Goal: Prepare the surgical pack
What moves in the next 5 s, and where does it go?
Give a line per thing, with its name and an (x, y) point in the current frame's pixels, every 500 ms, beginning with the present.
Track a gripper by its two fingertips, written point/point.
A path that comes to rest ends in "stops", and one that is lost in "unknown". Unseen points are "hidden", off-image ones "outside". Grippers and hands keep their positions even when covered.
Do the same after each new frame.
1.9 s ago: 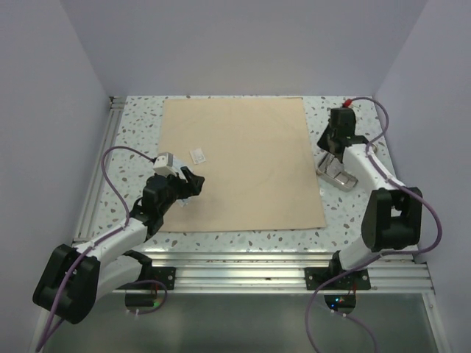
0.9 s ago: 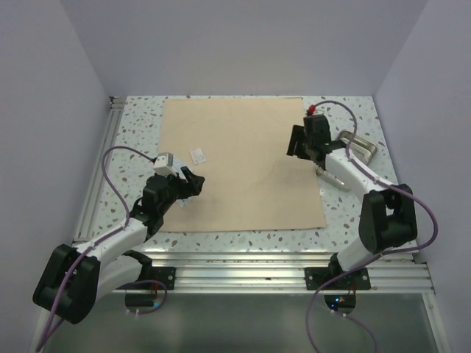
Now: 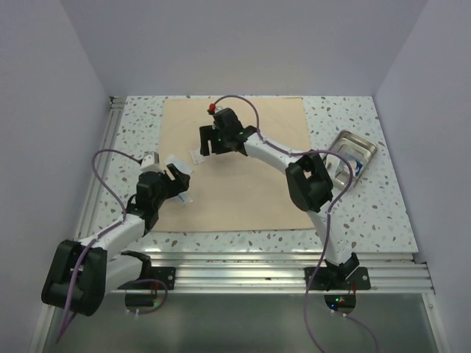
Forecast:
small white packet: (198, 156) (198, 156) (198, 156) (198, 156) (206, 159) (258, 137) (310, 154) (332, 164) stops
robot's left gripper: (173, 182)/(188, 176) (178, 165)/(187, 160) (184, 163)/(188, 161) (189, 160)/(190, 159) (192, 157)/(193, 157) (184, 154)/(186, 153) (176, 162)/(181, 160) (171, 167)/(178, 164) (165, 171)/(177, 164) (168, 177)/(175, 171) (174, 170)/(176, 168)
robot's right gripper: (202, 153)/(217, 150) (198, 153)/(208, 153) (197, 150)/(204, 152) (197, 151)/(201, 153) (201, 156)/(201, 156) (261, 133)/(261, 133) (334, 157)/(334, 157) (338, 157)/(345, 165) (289, 136)/(300, 140) (208, 150)/(218, 149) (188, 157)/(197, 159)

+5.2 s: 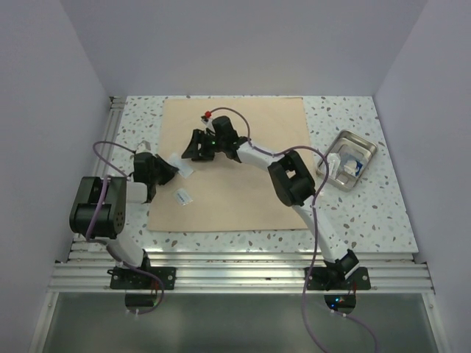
long white pouch: (180, 166) (195, 164) (214, 161) (317, 138) (336, 164) (340, 168) stops
robot's left gripper: (176, 170)/(177, 169) (180, 168)/(180, 168) (173, 165)/(177, 163) (178, 166)/(181, 164) (176, 163)/(179, 161) (174, 171)/(179, 169) (171, 180)/(176, 178) (172, 194)/(176, 192) (173, 201)/(175, 200) (175, 199)/(176, 198) (176, 198)/(177, 197)
robot's right gripper: (182, 158)/(191, 159) (181, 167)/(184, 168) (212, 162)/(213, 162) (318, 135)/(319, 136) (334, 158)/(337, 162) (340, 155)/(351, 168) (270, 152)/(282, 155) (195, 188)/(207, 185) (181, 193)/(193, 191) (179, 195)/(190, 194) (183, 196)/(186, 196)

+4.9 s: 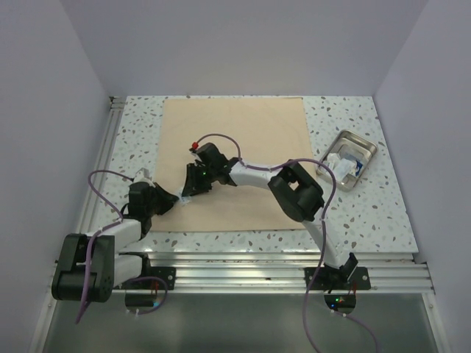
small white packet: (332, 165) (332, 165) (332, 165) (332, 165) (332, 165) (332, 165) (332, 162) (333, 158) (333, 157) (322, 155) (290, 166)
long white pouch: (343, 169) (343, 169) hidden (343, 169) (343, 169) (343, 169) (343, 167) (344, 165) (343, 165) (334, 165) (305, 176)
small packet with teal print: (183, 196) (188, 197) (261, 163) (336, 159) (339, 167) (339, 168) (340, 167) (341, 165) (341, 165) (332, 164) (302, 175)
steel instrument tray: (347, 160) (347, 160) (347, 160) (347, 160) (347, 160) (347, 160) (346, 159) (346, 157) (345, 159) (338, 156) (307, 163)
robot's left gripper: (176, 198)/(177, 197) (174, 195)/(176, 194) (173, 191)/(177, 189) (173, 186)/(179, 185) (172, 184)/(178, 183) (174, 187)/(180, 186) stops
robot's right gripper: (183, 195)/(187, 195) (189, 196)/(189, 196) (275, 144)/(275, 144) (334, 154)/(334, 154) (344, 158)/(351, 165) (361, 162)/(368, 167) (360, 170)/(365, 174) (360, 173)/(360, 173) (363, 173)/(363, 173) (352, 174)/(352, 174) (313, 179)/(313, 179)

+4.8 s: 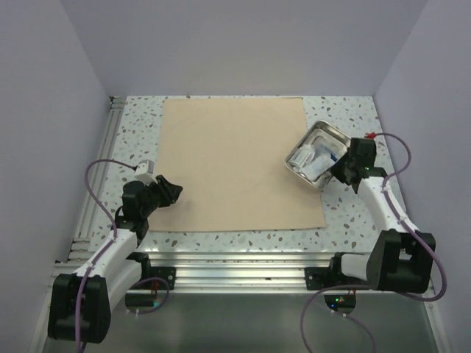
small white packet: (302, 157) (276, 178) (261, 190) (260, 191) (260, 191) (260, 191) (260, 191) (261, 192) (272, 197) (271, 199) (267, 197)
long white pouch: (316, 167) (292, 186) (278, 198) (277, 199) (277, 199) (277, 199) (277, 199) (278, 201) (283, 211) (283, 213) (277, 212)
small packet with teal print: (313, 166) (288, 185) (275, 196) (273, 198) (273, 198) (273, 198) (273, 198) (274, 199) (281, 208) (281, 210) (276, 209)
steel instrument tray: (319, 154) (292, 173) (279, 184) (278, 185) (278, 185) (278, 185) (278, 185) (280, 187) (292, 198) (292, 200) (288, 200)
beige wrapping cloth: (237, 164) (237, 164) (237, 164) (237, 164) (237, 164) (237, 164) (237, 164) (241, 164) (263, 166) stops
robot's left gripper: (175, 189)/(181, 187) (175, 190)/(182, 189) (175, 189)/(182, 188) (174, 188)/(181, 187) (169, 186)/(182, 183) (168, 187)/(182, 185) (167, 186)/(181, 184) (167, 188)/(181, 185) (166, 189)/(179, 184) (159, 199)/(171, 191) (168, 188)/(168, 188)
robot's right gripper: (332, 171)/(332, 171) (303, 191)/(303, 191) (292, 199)/(293, 199) (289, 179)/(300, 186) (301, 140)/(314, 145) (302, 138)/(313, 143) (301, 139)/(310, 142) (312, 143)/(312, 143) (341, 165)/(341, 165) stops

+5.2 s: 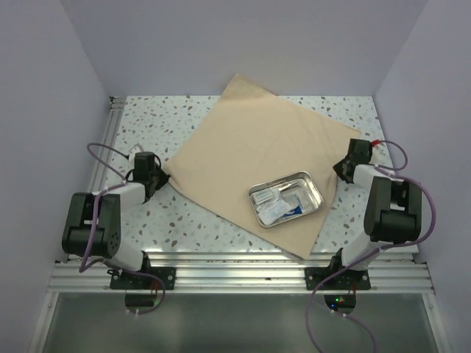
small white packet: (265, 196) (231, 187) (231, 187) (231, 187) (231, 187) (232, 182) (231, 176) stops
long white pouch: (274, 211) (237, 203) (237, 203) (237, 203) (238, 202) (239, 197) (238, 191) stops
small packet with teal print: (273, 208) (237, 200) (236, 200) (236, 200) (237, 200) (237, 195) (237, 189) (237, 189) (237, 189) (237, 189) hidden
steel instrument tray: (286, 199) (251, 193) (251, 193) (251, 193) (251, 193) (252, 187) (252, 182) stops
beige wrapping cloth: (263, 165) (247, 163) (247, 163) (247, 163) (247, 163) (247, 163) (247, 163) (247, 163) (247, 163) (247, 162) (247, 158)
robot's left gripper: (166, 176)/(166, 176) (143, 154)/(143, 154) (137, 153)/(146, 144) (164, 176)/(178, 168) (167, 179)/(180, 174) (169, 182)/(181, 179) (168, 179)/(182, 176) (165, 179)/(185, 174) (170, 177)/(189, 175) (175, 176)/(193, 176) (184, 177)/(201, 179)
robot's right gripper: (338, 171)/(338, 171) (330, 164)/(338, 172) (305, 154)/(315, 160) (276, 172)/(286, 173) (280, 183)/(283, 183) (280, 176)/(280, 176) (279, 168)/(291, 169) (256, 208)/(267, 202) (245, 254)/(254, 242) (250, 252)/(253, 247) (244, 230)/(244, 230)

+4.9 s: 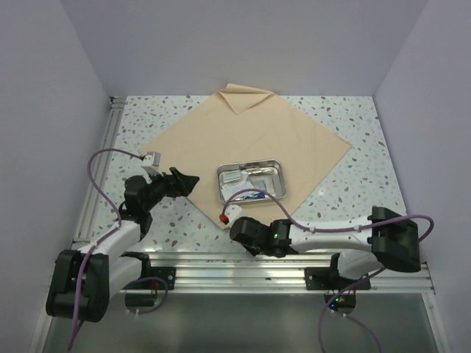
beige wrapping cloth: (247, 161) (247, 154) (247, 152) stops
robot's left gripper: (181, 176)/(198, 178) (201, 181)/(216, 187) (216, 172)/(231, 179) (227, 172)/(237, 177) (227, 174)/(238, 180) (240, 178)/(240, 178) (240, 178)/(240, 178) (240, 178)/(240, 178) (240, 178)/(240, 178) (229, 170)/(238, 174) (214, 165)/(225, 166)
robot's right gripper: (248, 241)/(248, 241) (242, 190)/(242, 190) (245, 178)/(245, 178) (245, 173)/(245, 173) (247, 171)/(247, 171) (244, 171)/(248, 167) (246, 163)/(251, 160) (243, 164)/(248, 160) (246, 164)/(247, 163) (246, 162)/(246, 162) (246, 158)/(246, 158)

